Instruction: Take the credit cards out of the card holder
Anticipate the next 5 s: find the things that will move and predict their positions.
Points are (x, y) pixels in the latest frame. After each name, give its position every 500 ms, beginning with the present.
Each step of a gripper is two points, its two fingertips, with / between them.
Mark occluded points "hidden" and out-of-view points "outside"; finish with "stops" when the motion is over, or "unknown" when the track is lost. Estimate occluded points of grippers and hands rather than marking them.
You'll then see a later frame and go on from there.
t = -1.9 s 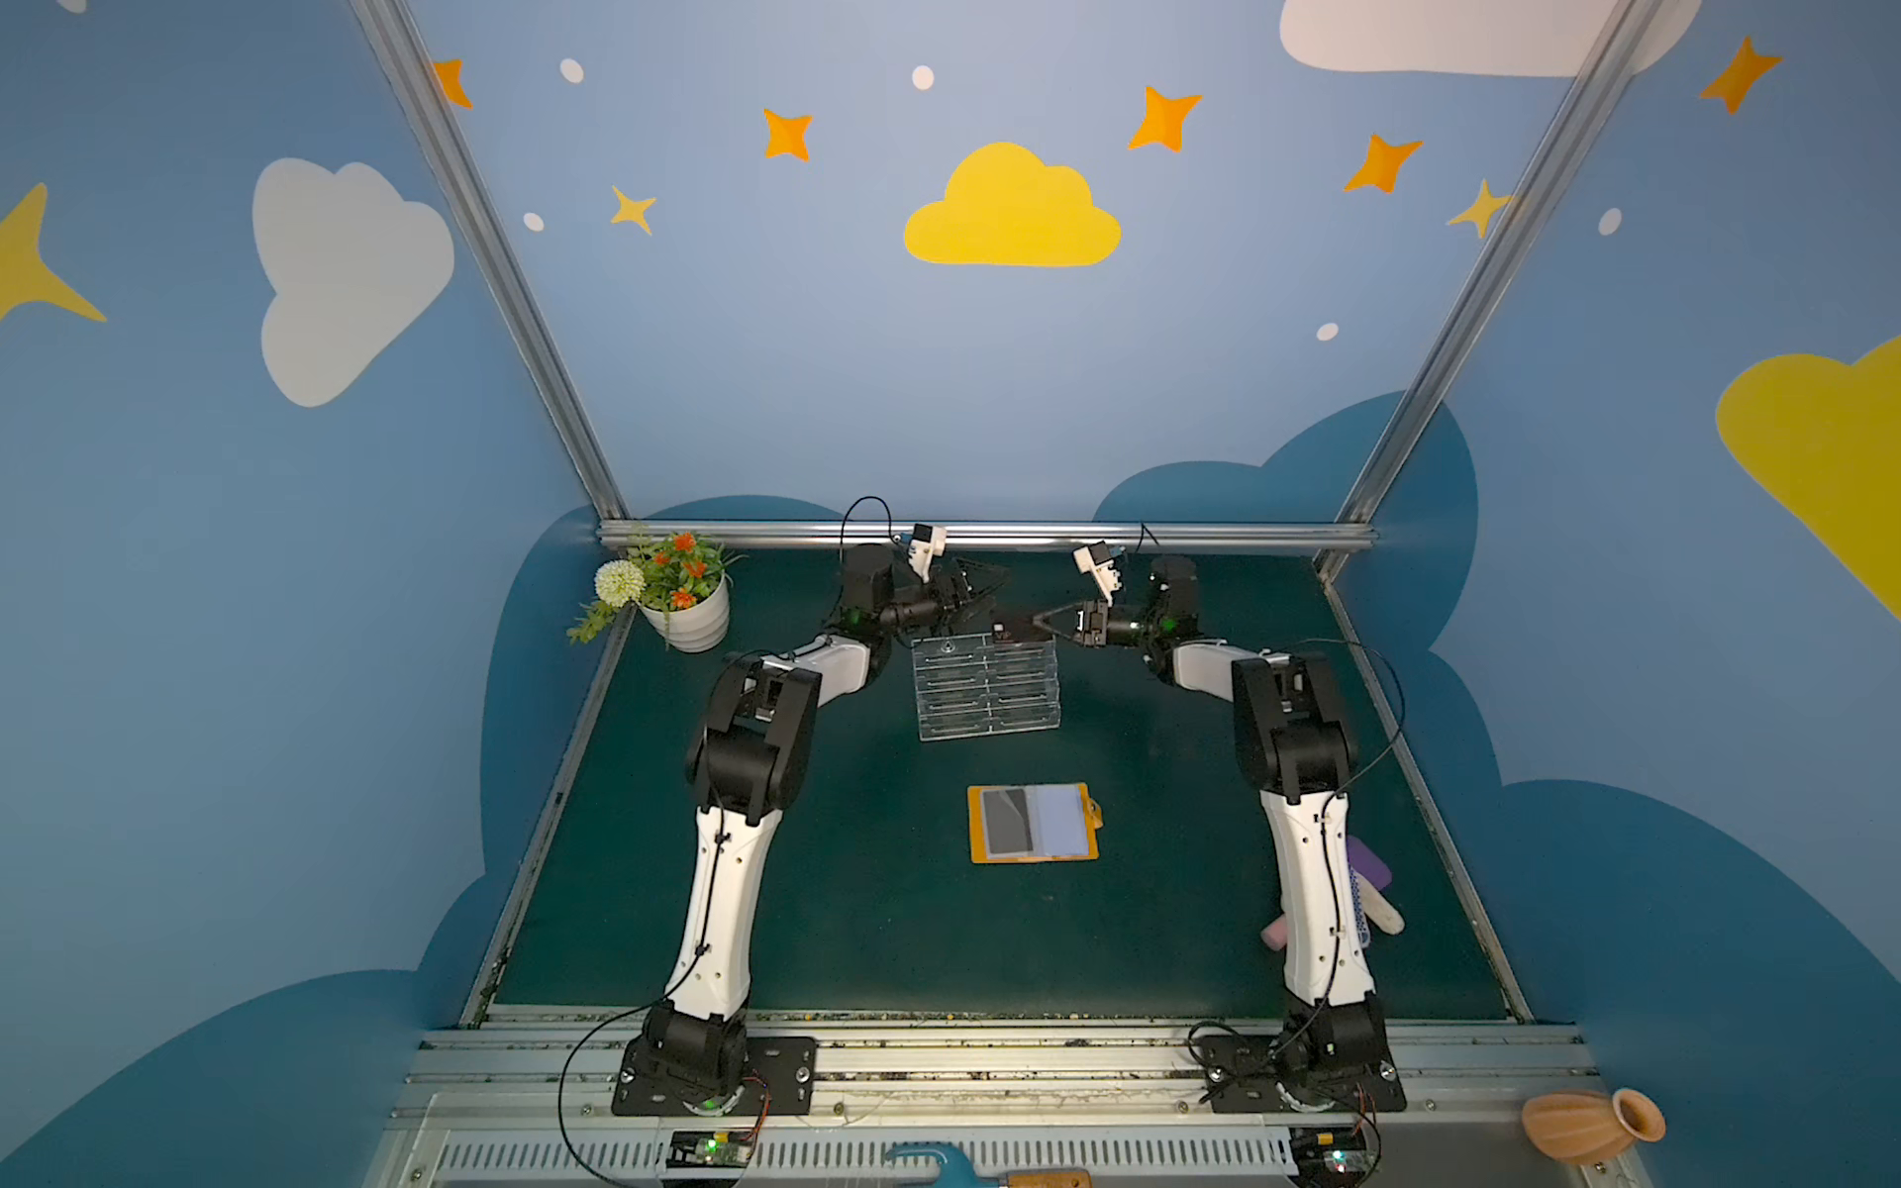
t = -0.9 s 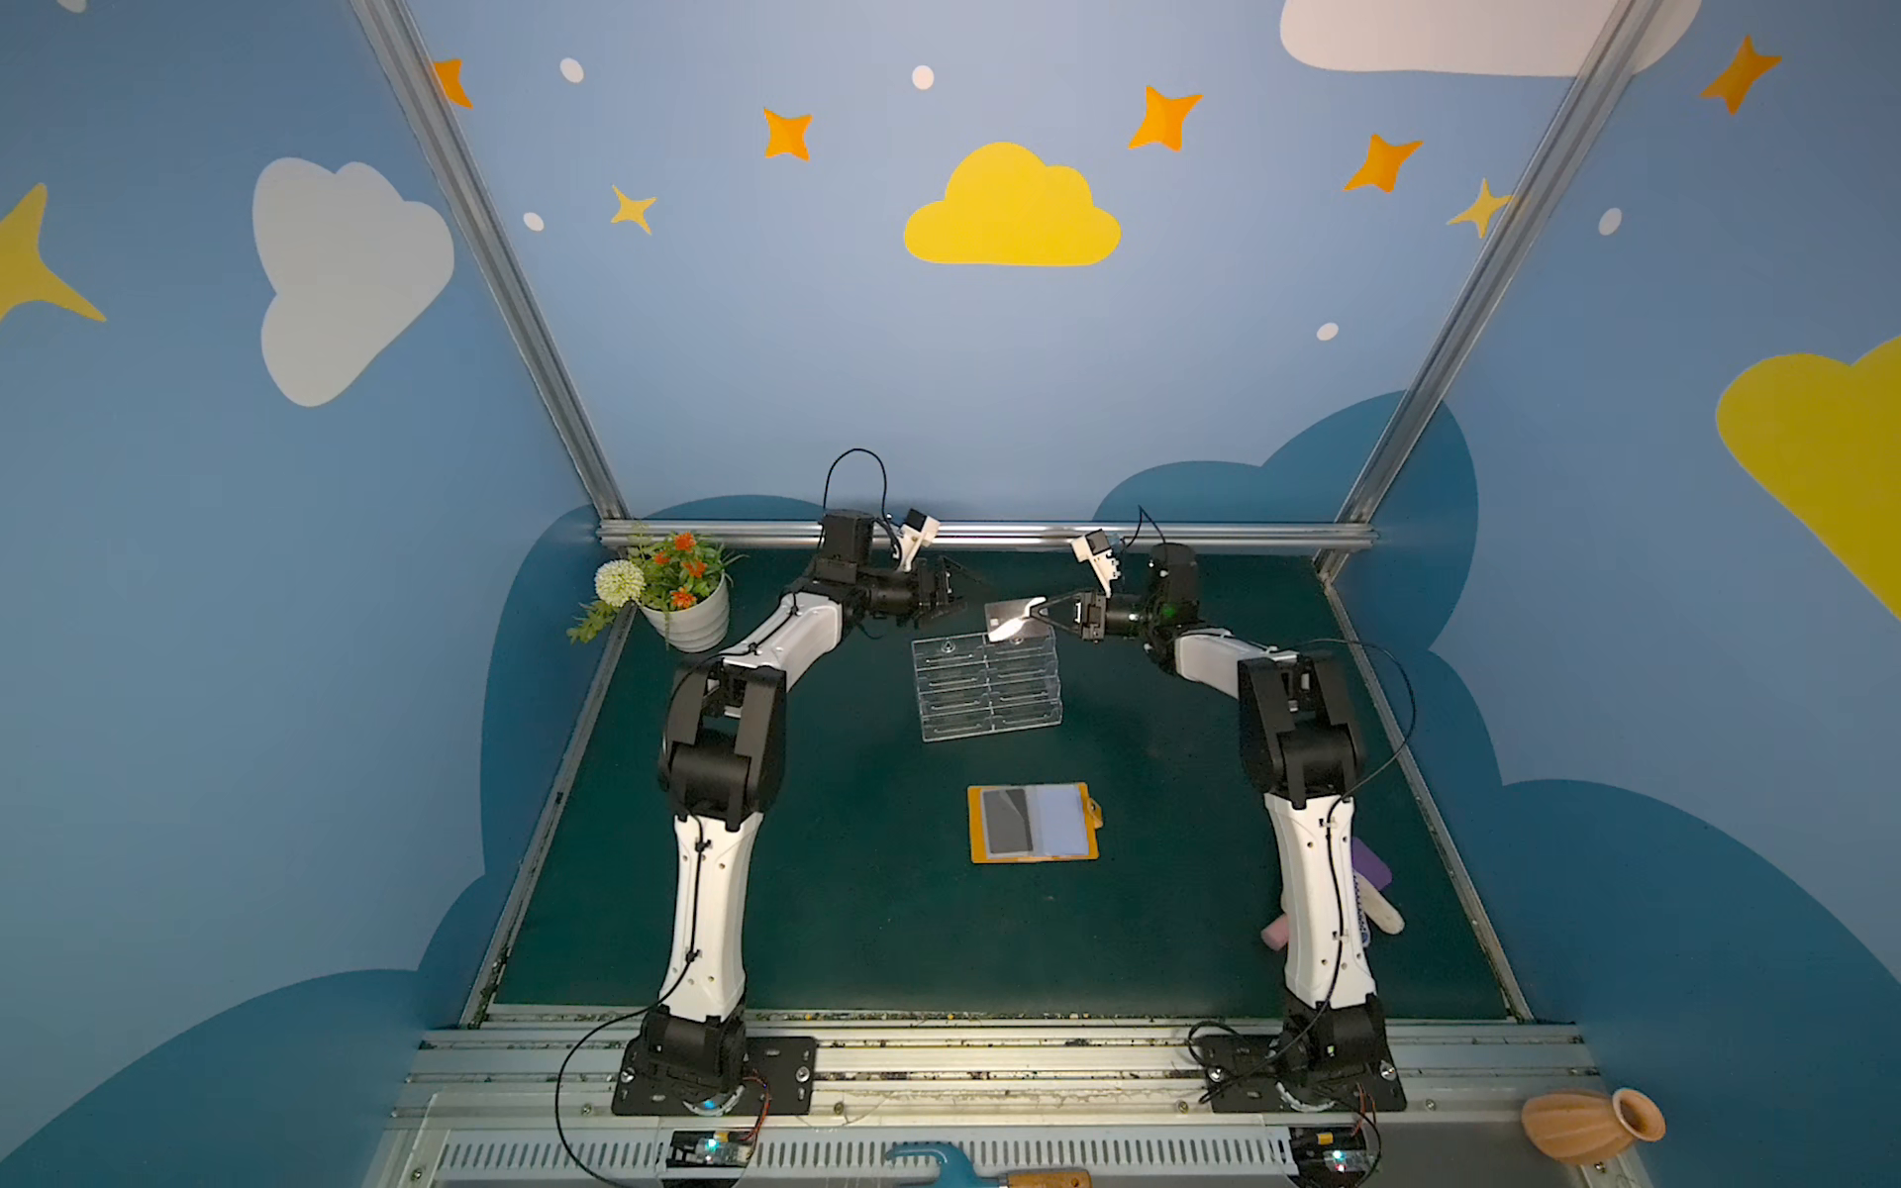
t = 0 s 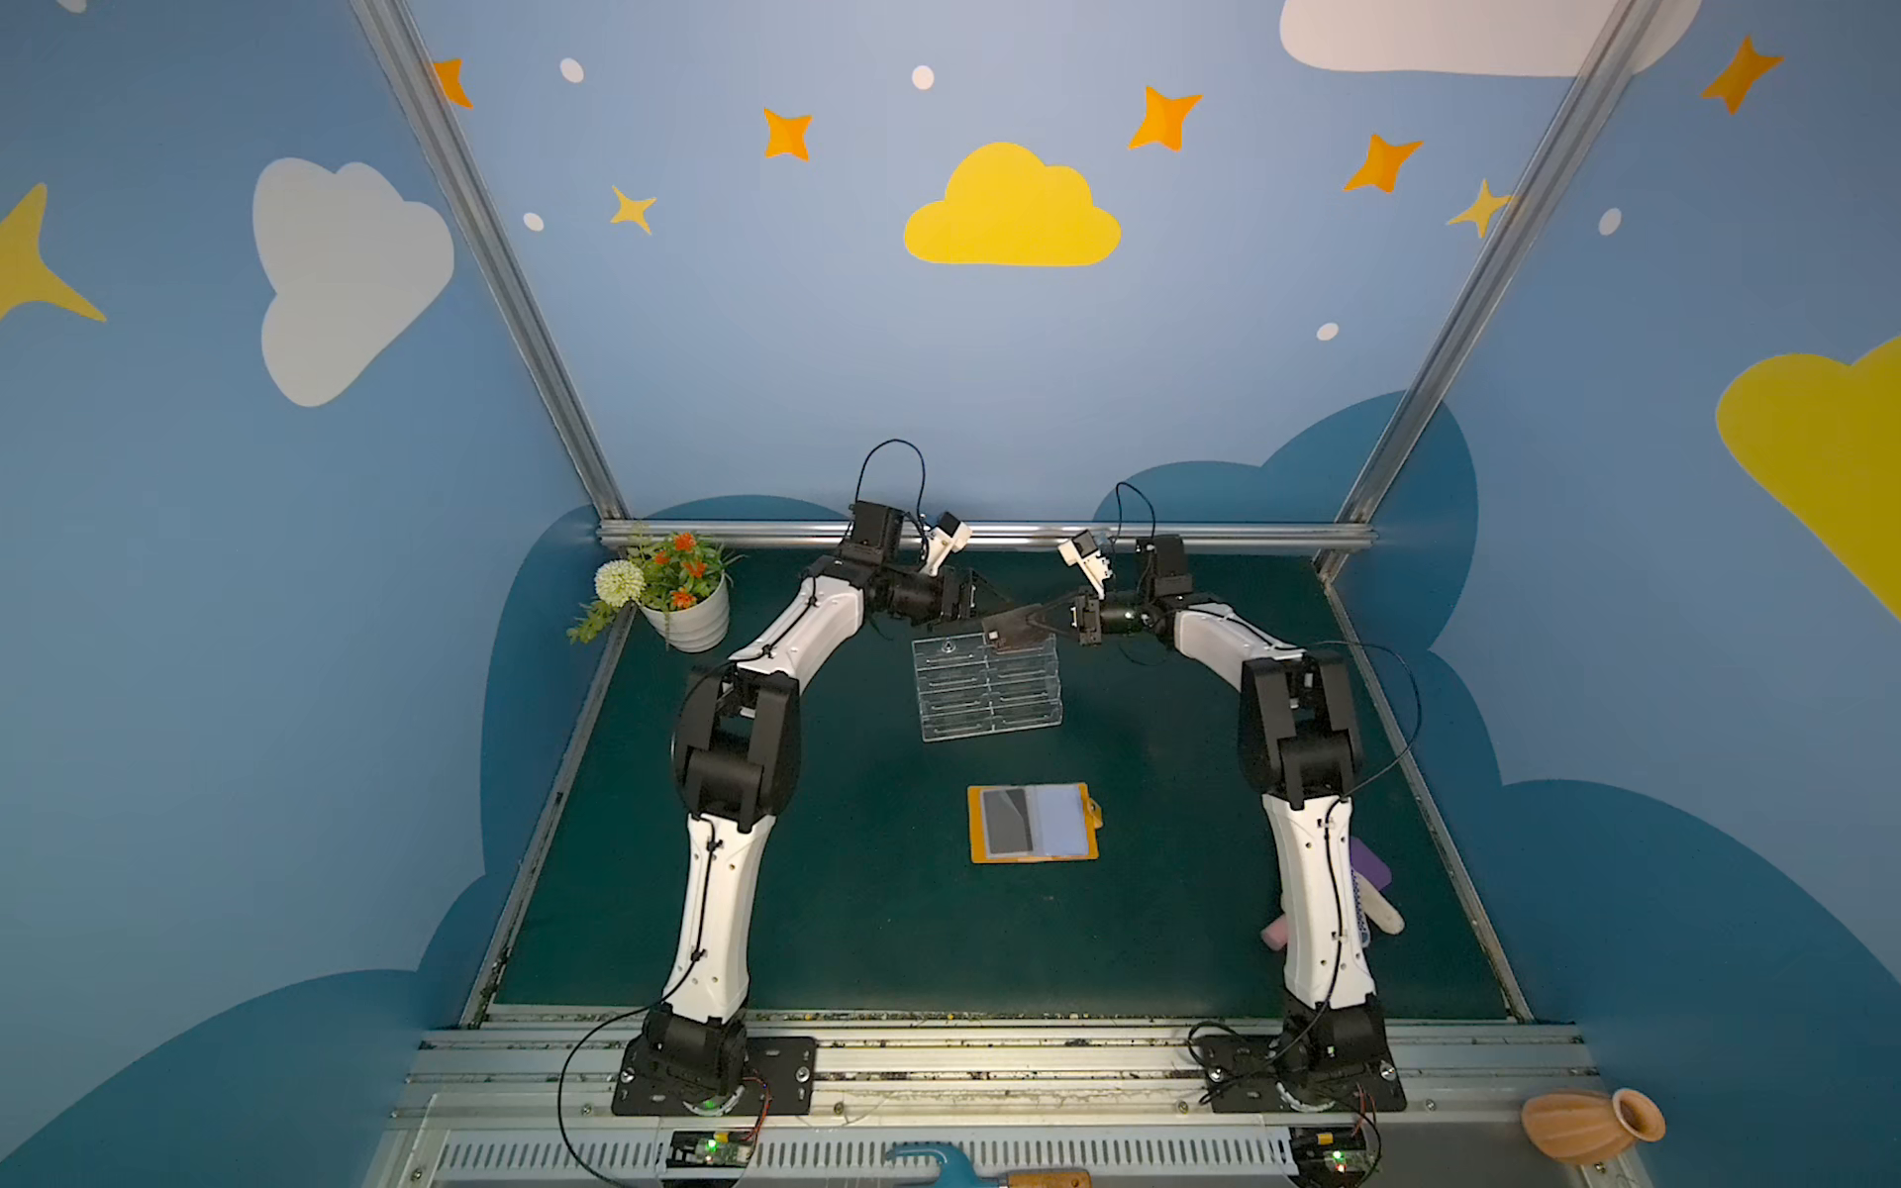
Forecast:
left gripper: (1010, 597)/(1001, 621) (1010, 597)/(1001, 621) (1001, 564)/(998, 585) (956, 633)/(962, 644) (954, 786)/(950, 803) (968, 826)/(962, 838) (974, 817)/(971, 829) stops
right gripper: (1040, 615)/(1040, 621) (1034, 609)/(1040, 630) (1046, 570)/(1049, 585) (1031, 692)/(1034, 707) (1018, 793)/(1024, 808) (1001, 799)/(1007, 814) (986, 796)/(995, 808) (995, 787)/(1003, 802) (995, 783)/(1002, 798) (1000, 780)/(1006, 795) (1013, 779)/(1019, 793)

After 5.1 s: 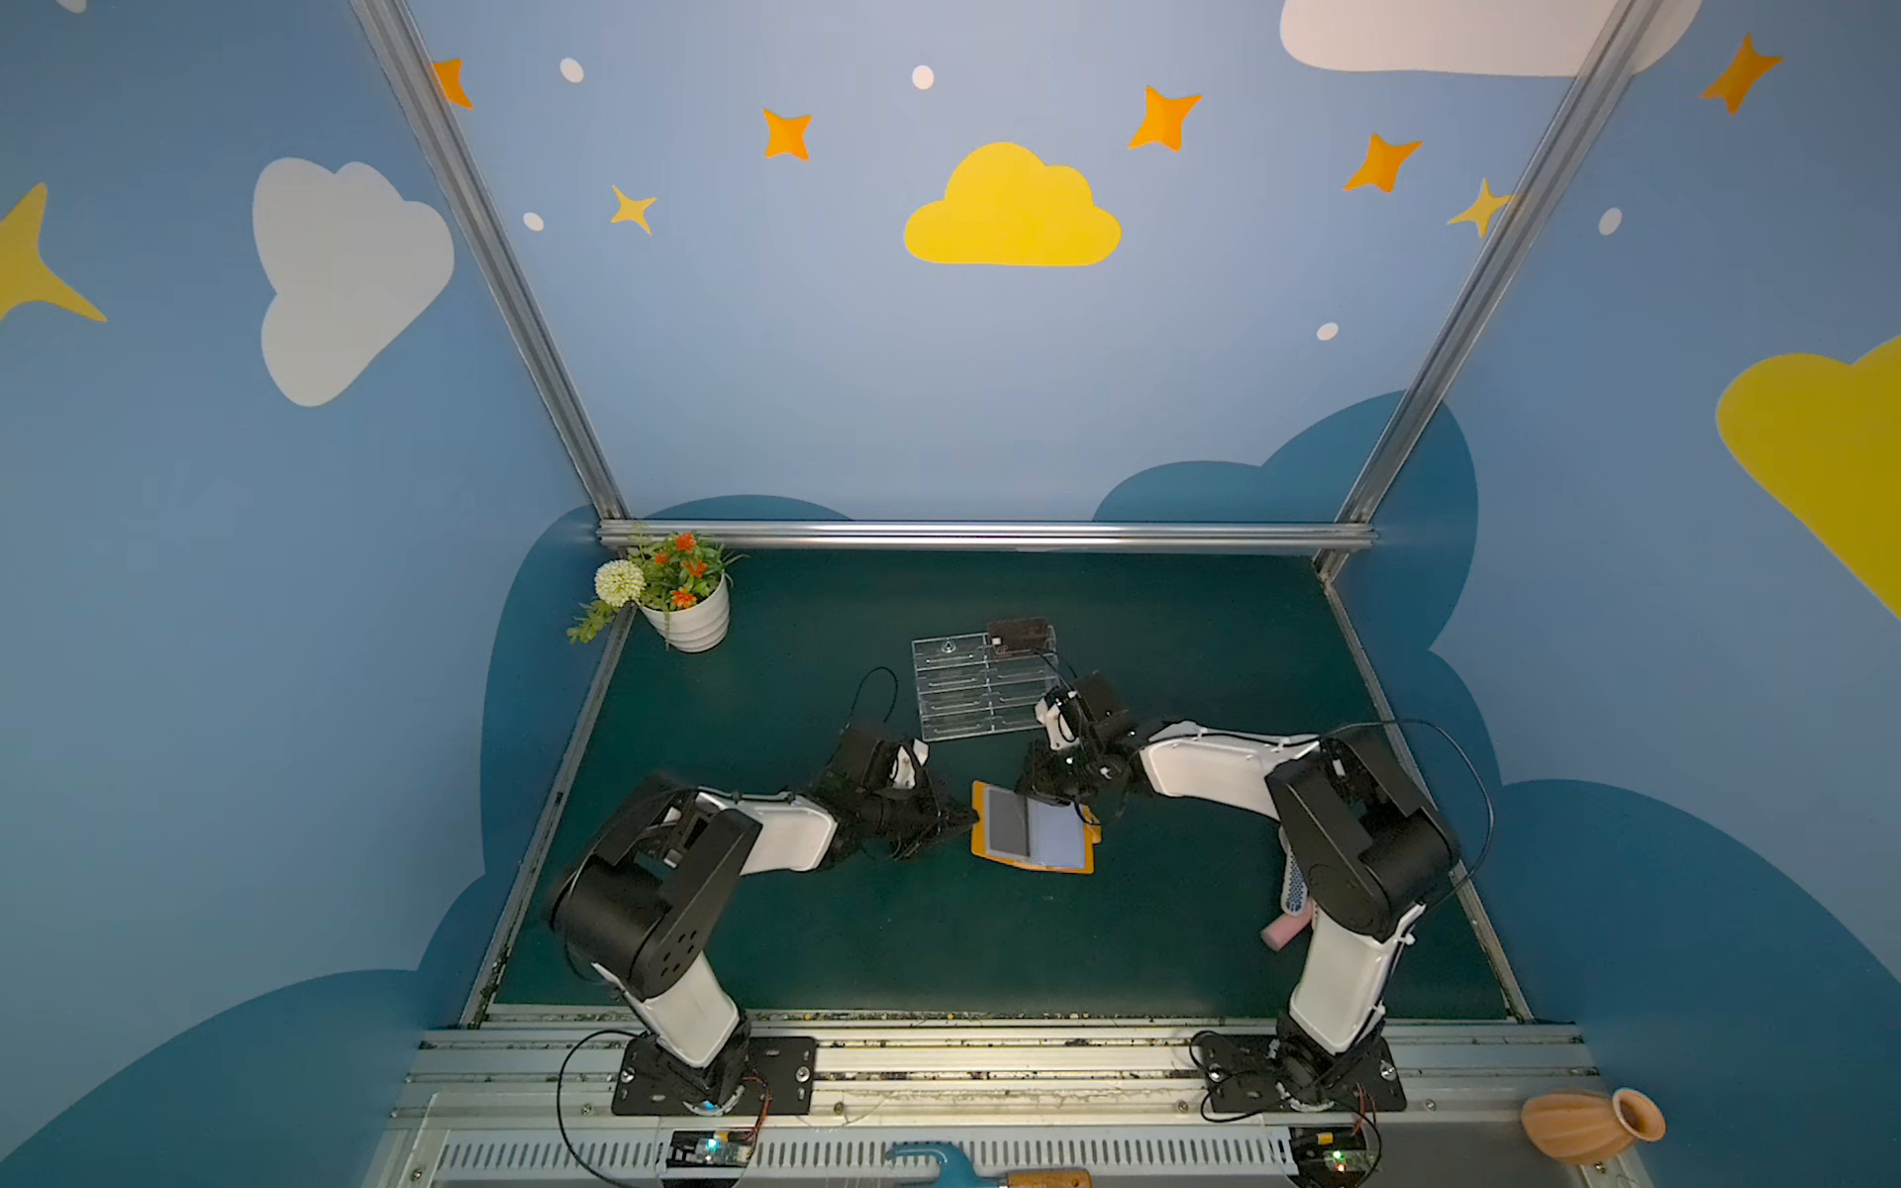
left gripper: (980, 808)/(980, 817) (980, 796)/(980, 805) (983, 799)/(983, 805) (983, 799)/(983, 805) (983, 799)/(983, 805) (983, 799)/(983, 805) (983, 799)/(983, 806) (983, 799)/(983, 808) (986, 799)/(986, 808) (989, 793)/(986, 808) (974, 740)/(974, 757)
right gripper: (1016, 778)/(1022, 793) (1010, 775)/(1016, 790) (995, 784)/(1001, 802) (986, 796)/(995, 814) (986, 799)/(993, 814) (987, 802)/(993, 814) (992, 805)/(998, 816) (997, 810)/(1003, 819) (1012, 811)/(1018, 822) (1054, 814)/(1058, 826) (1058, 799)/(1060, 811)

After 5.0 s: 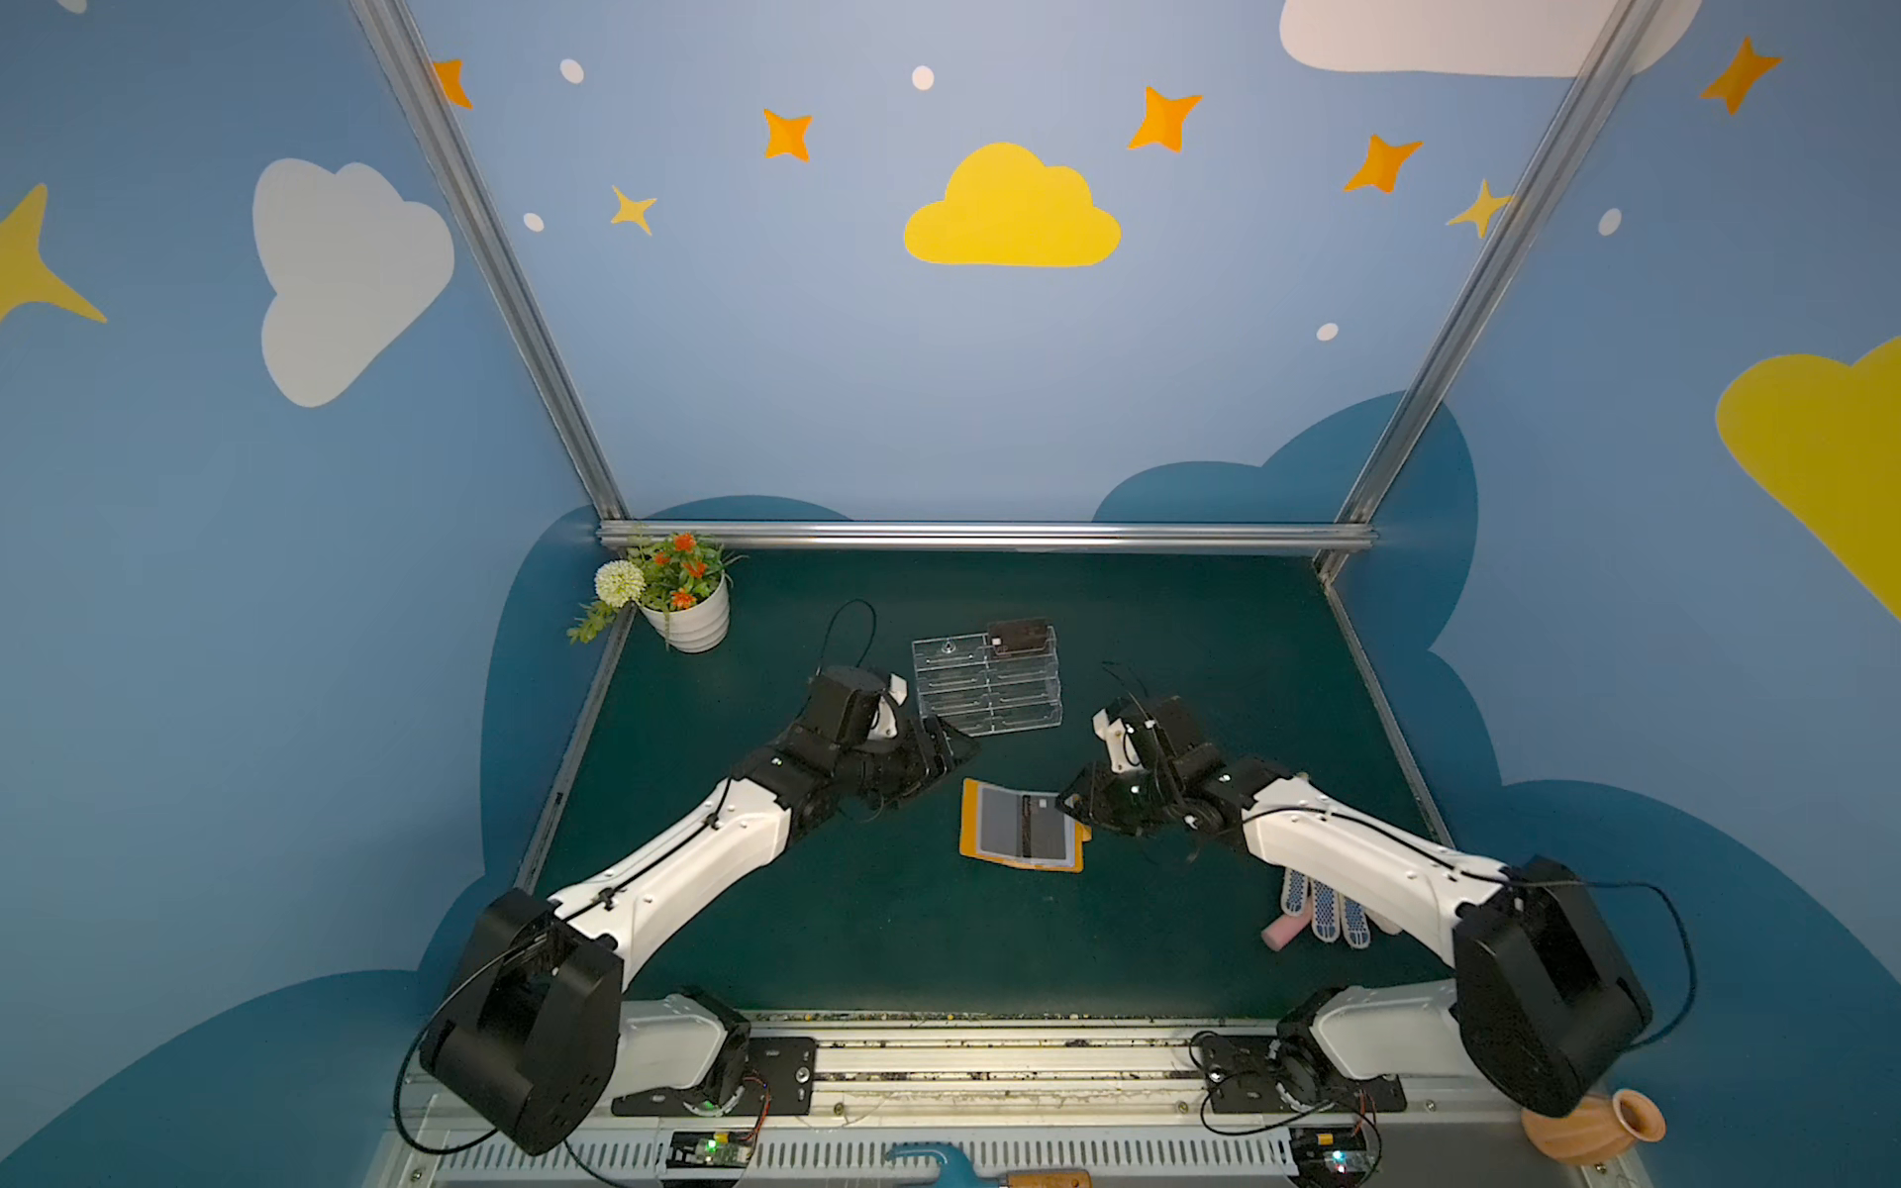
left gripper: (974, 740)/(974, 757) (1019, 802)/(1007, 820) (1025, 802)/(1011, 821) (1032, 802)/(1015, 822) (1032, 803)/(1015, 823) (1026, 809)/(1014, 826) (1019, 814)/(1011, 829) (1007, 817)/(1001, 832) stops
right gripper: (1058, 799)/(1060, 811) (1058, 808)/(1060, 817) (1061, 813)/(1064, 822) (1065, 819)/(1068, 828) (1062, 823)/(1065, 832) (1056, 823)/(1059, 832) (1051, 823)/(1054, 832) (1049, 823)/(1051, 832) (1046, 823)/(1049, 832) (1027, 823)/(1030, 832) (1023, 823)/(1026, 832)

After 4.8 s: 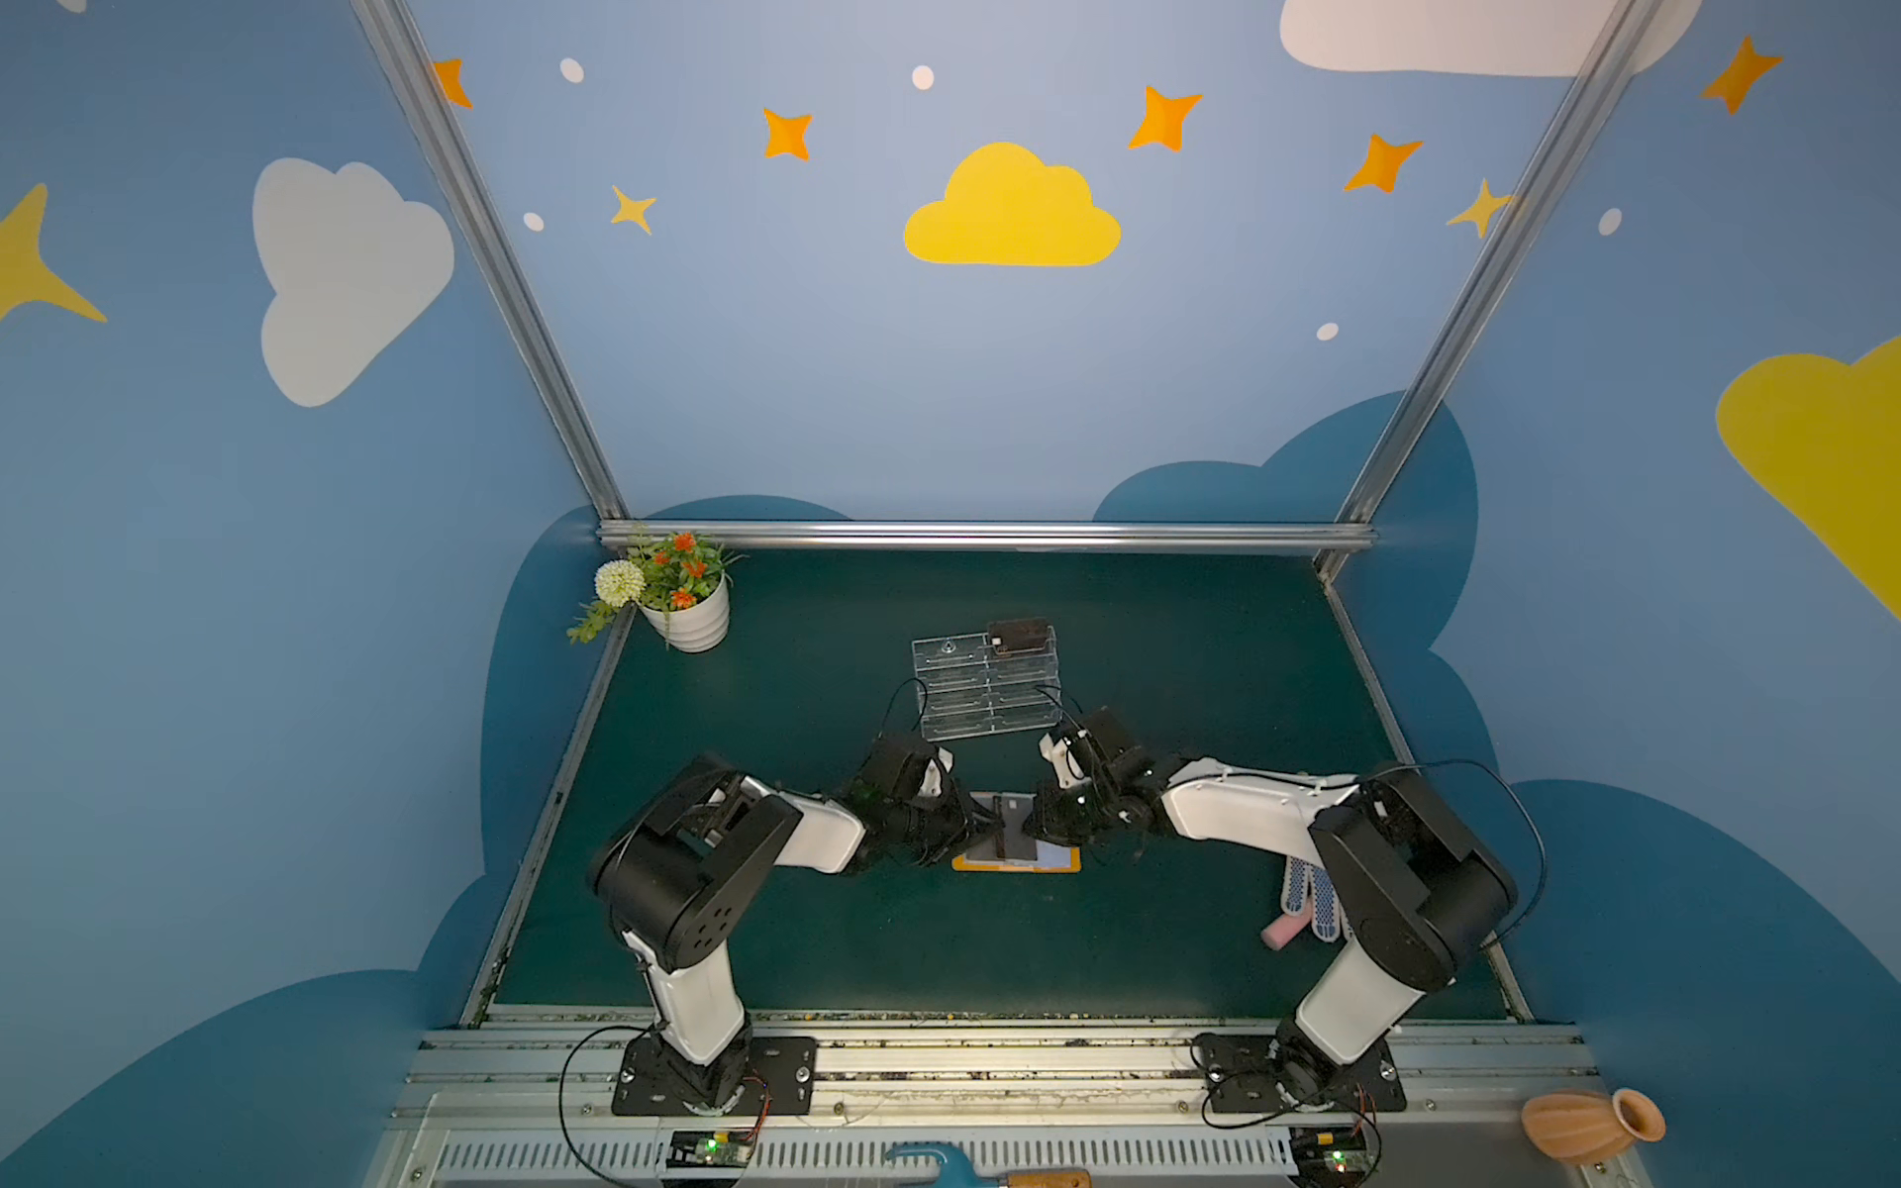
dark credit card: (1013, 826) (1013, 826) (1006, 828) (1004, 829) (1003, 829) (1001, 829) (979, 823) (973, 797) (958, 757) (951, 737) (953, 736)
left gripper: (1001, 817)/(995, 832) (1001, 819)/(995, 832) (992, 820)/(989, 832) (993, 815)/(984, 836) (994, 817)/(985, 835) (993, 822)/(988, 832) (970, 820)/(970, 826) (961, 794)/(961, 800) (949, 759)/(951, 765) (940, 740)/(945, 746) (941, 739)/(947, 745)
right gripper: (1022, 823)/(1025, 832) (1024, 823)/(1027, 832) (1029, 825)/(1032, 834) (1031, 826)/(1034, 835) (1030, 826)/(1033, 835) (1028, 826)/(1031, 835) (1028, 826)/(1031, 835) (1023, 772)/(1028, 788) (1004, 760)/(1015, 786) (985, 739)/(990, 766) (972, 728)/(974, 757)

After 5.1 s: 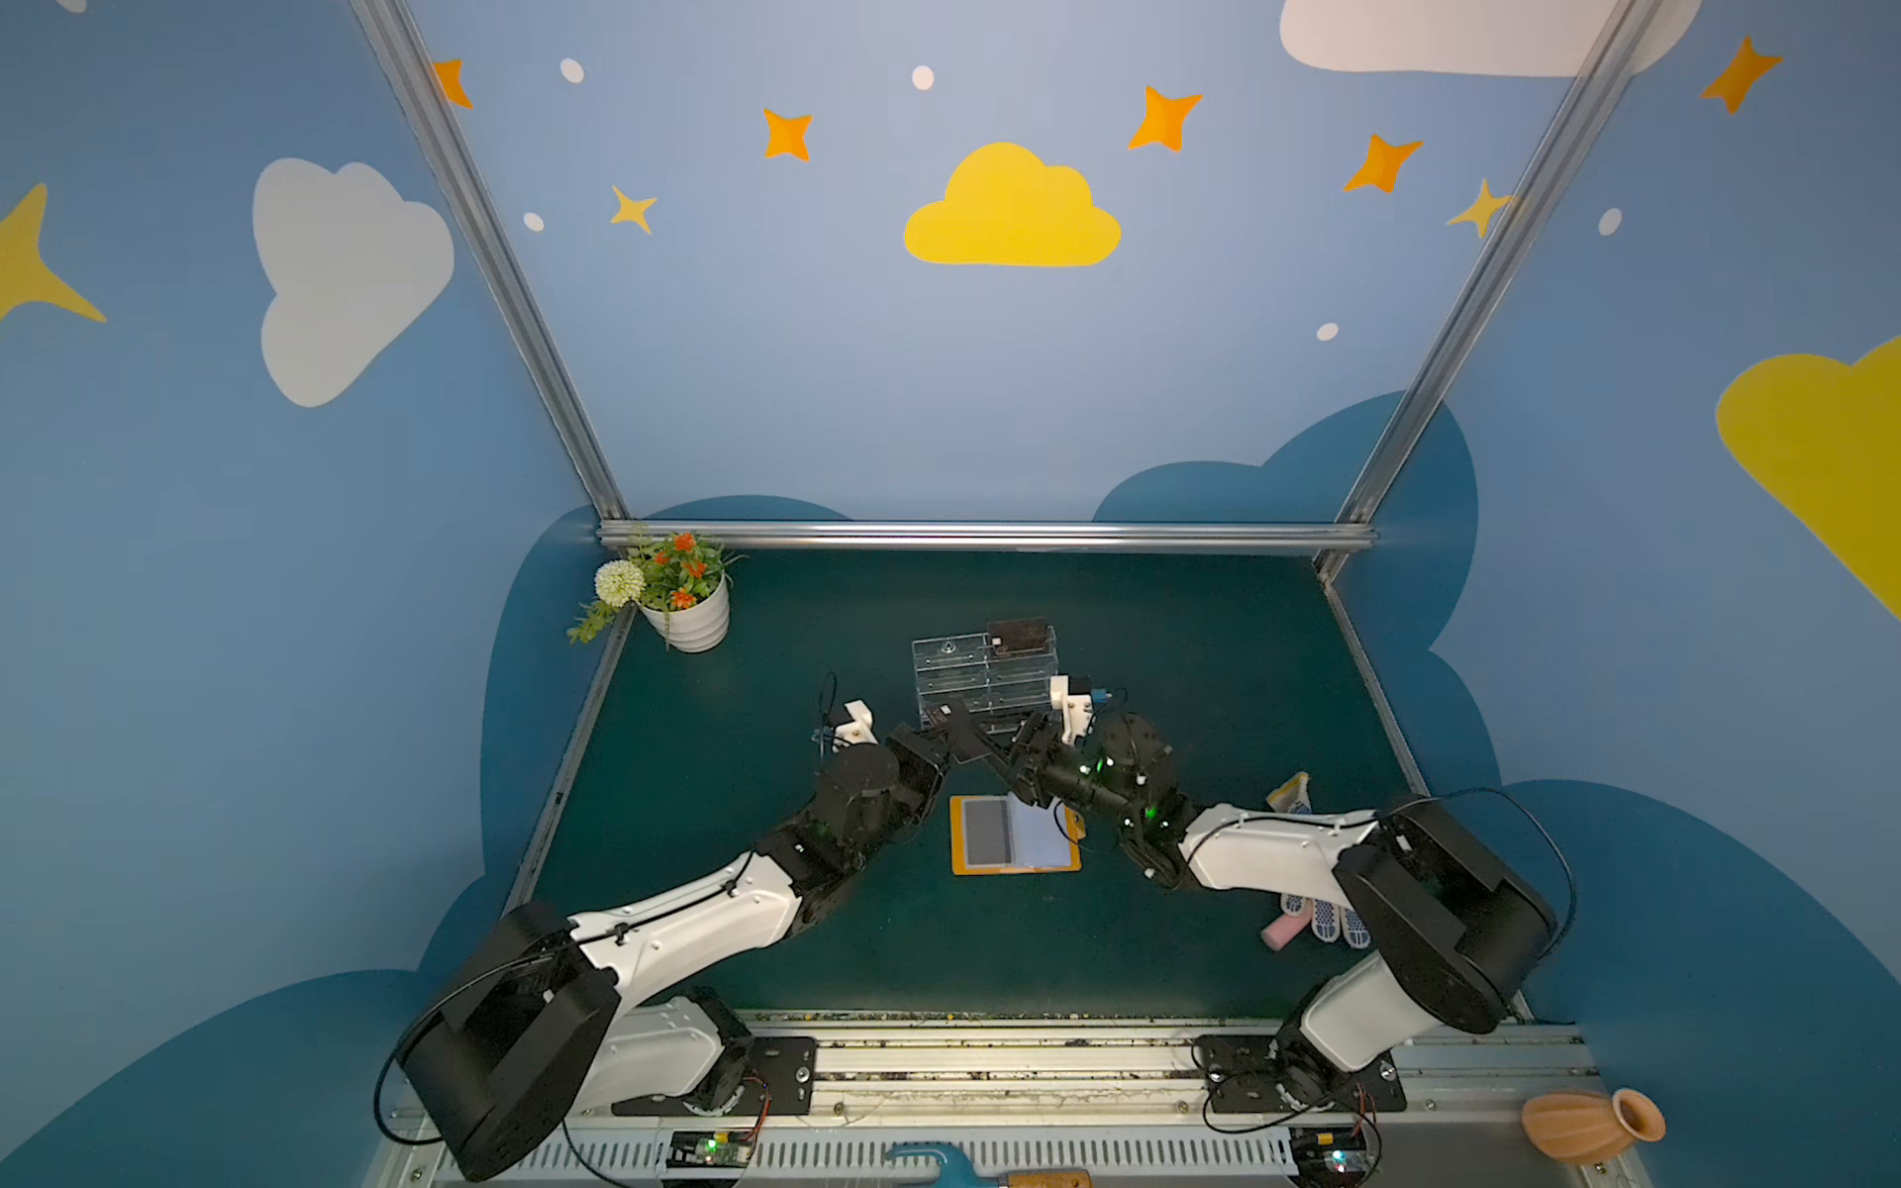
dark credit card: (954, 737) (962, 745) (965, 748) (968, 742) (965, 742) (961, 742) (956, 739) (961, 740) (997, 749) (1019, 742) (1022, 754)
left gripper: (942, 740)/(947, 745) (950, 745)/(956, 751) (953, 748)/(959, 754) (956, 745)/(962, 751) (953, 744)/(959, 750) (949, 740)/(957, 748) (939, 729)/(958, 746) (928, 713)/(956, 737) (932, 689)/(949, 703) (977, 694)/(977, 719) (992, 722)/(977, 748)
right gripper: (968, 728)/(971, 757) (959, 731)/(962, 757) (962, 731)/(965, 757) (962, 731)/(962, 754) (961, 734)/(959, 749) (959, 737)/(956, 745) (959, 739)/(956, 745) (969, 741)/(967, 747) (1005, 745)/(1005, 751) (1031, 736)/(1031, 742) (1034, 745)/(1034, 751)

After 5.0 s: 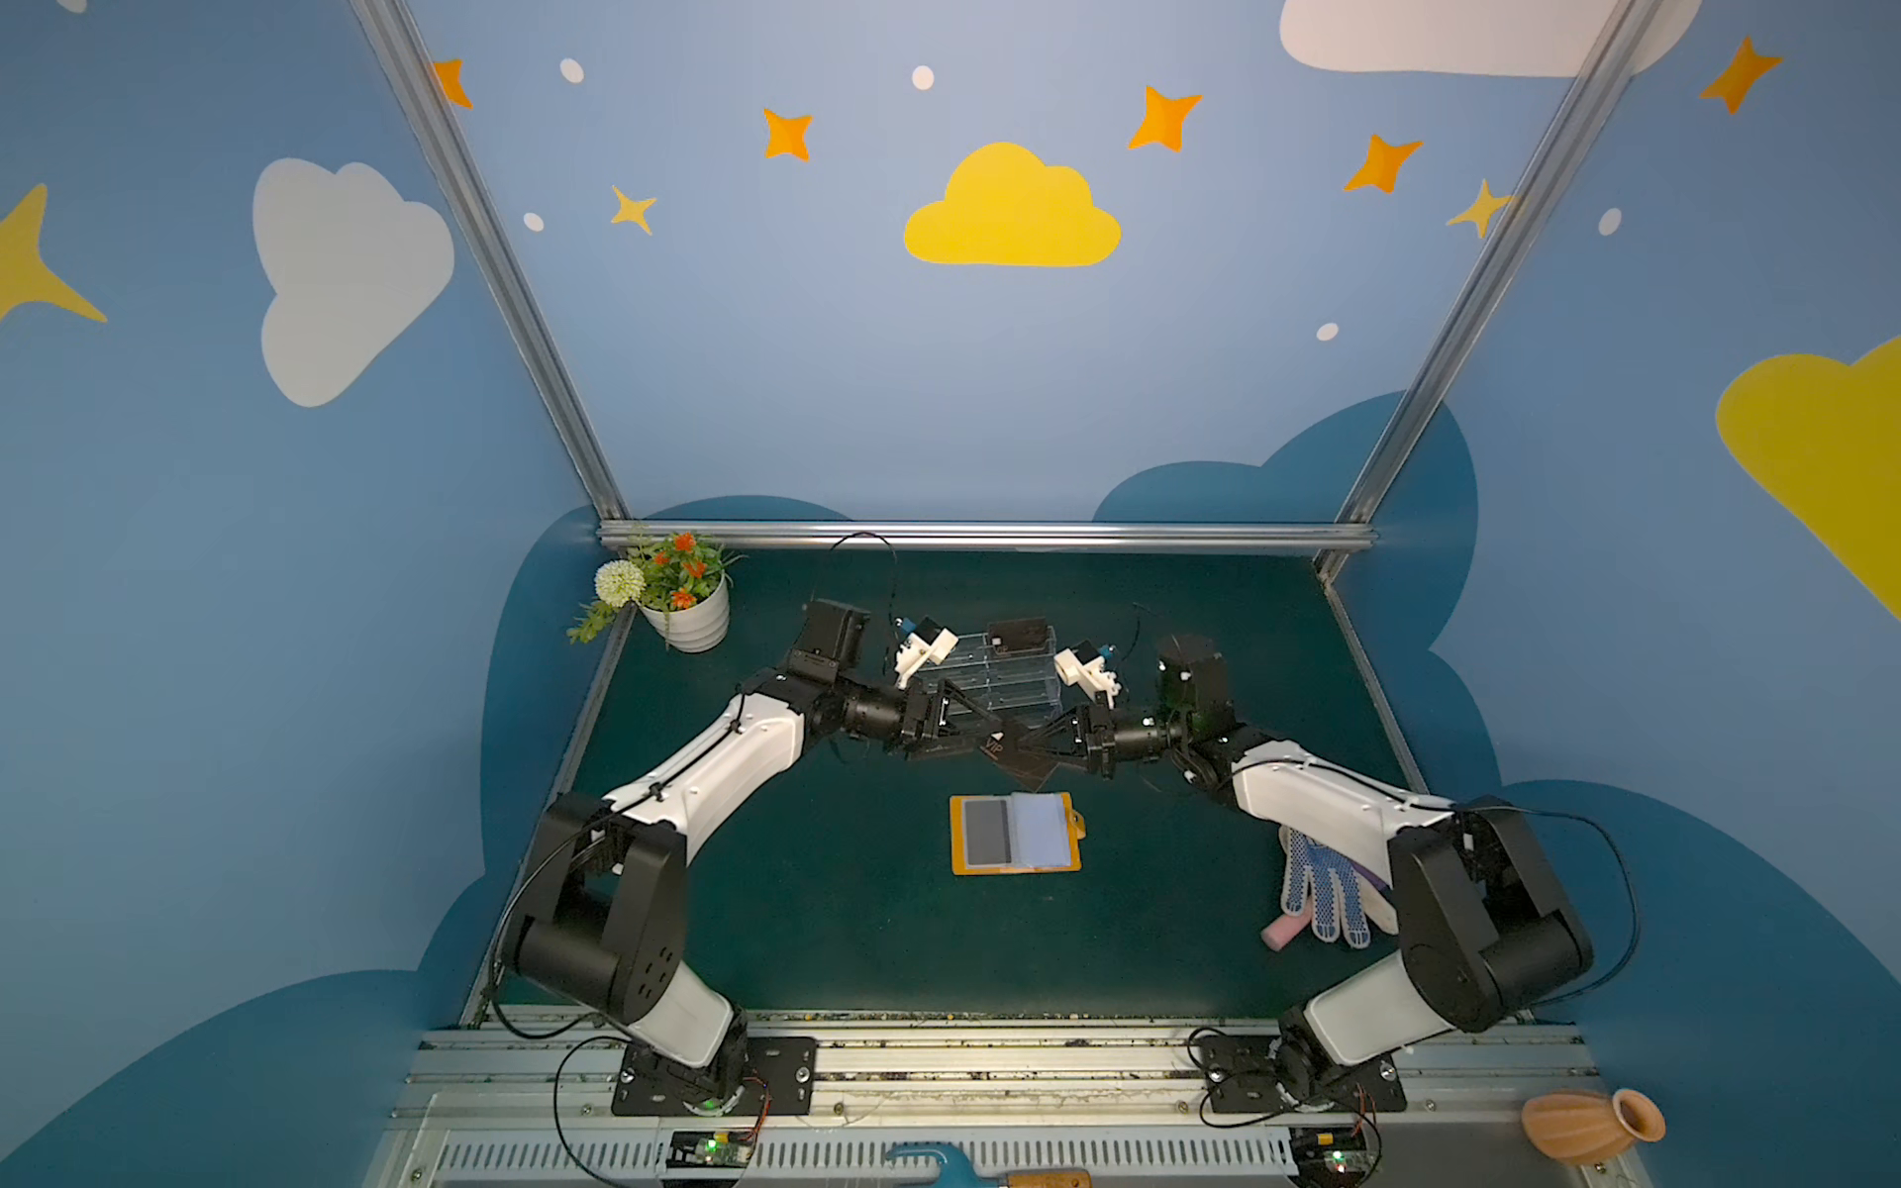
dark credit card: (1022, 754) (1018, 765) (1014, 771) (972, 732) (950, 677) (956, 676) (968, 690) (975, 700) (978, 706) stops
left gripper: (992, 722)/(977, 748) (998, 739)/(985, 763) (1001, 752)/(993, 763) (958, 723)/(957, 730) (933, 680)/(936, 686) (940, 681)/(944, 687) (952, 693)/(957, 699) (961, 703)/(967, 709) (960, 707)/(972, 719) stops
right gripper: (1034, 745)/(1034, 751) (1029, 752)/(1030, 759) (1023, 754)/(1026, 765) (1031, 723)/(1037, 757) (1015, 704)/(1023, 747) (998, 694)/(1004, 734) (983, 685)/(985, 719) (975, 684)/(974, 711) (981, 695)/(978, 712) (986, 705)/(983, 711) (986, 710)/(983, 716)

